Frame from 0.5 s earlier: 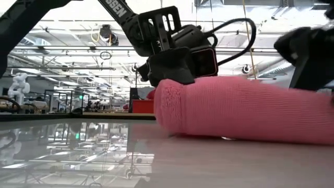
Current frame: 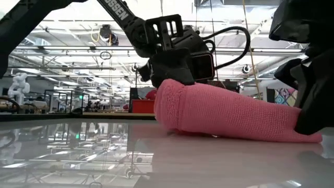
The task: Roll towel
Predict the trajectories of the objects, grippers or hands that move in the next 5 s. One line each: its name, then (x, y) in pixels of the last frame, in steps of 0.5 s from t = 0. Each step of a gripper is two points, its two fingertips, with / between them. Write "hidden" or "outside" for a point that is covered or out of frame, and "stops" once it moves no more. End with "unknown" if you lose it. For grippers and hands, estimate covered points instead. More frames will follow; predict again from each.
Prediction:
pink rolled towel: (230, 112) (225, 114) (220, 117) (219, 119) (222, 120) stops
robot's left gripper: (189, 91)/(187, 79) (187, 59)/(178, 45) (199, 106)/(193, 103) (197, 119)/(192, 118) (185, 34)/(184, 28) (136, 49)/(136, 43) (118, 74)/(120, 69) (107, 88)/(108, 83) stops
robot's right gripper: (299, 135)/(296, 134) (275, 102)/(275, 102) (260, 115)/(260, 115) (249, 105)/(249, 112) outside/(228, 18) (253, 17)/(248, 28) (251, 46)/(248, 52) (253, 52)/(249, 58) stops

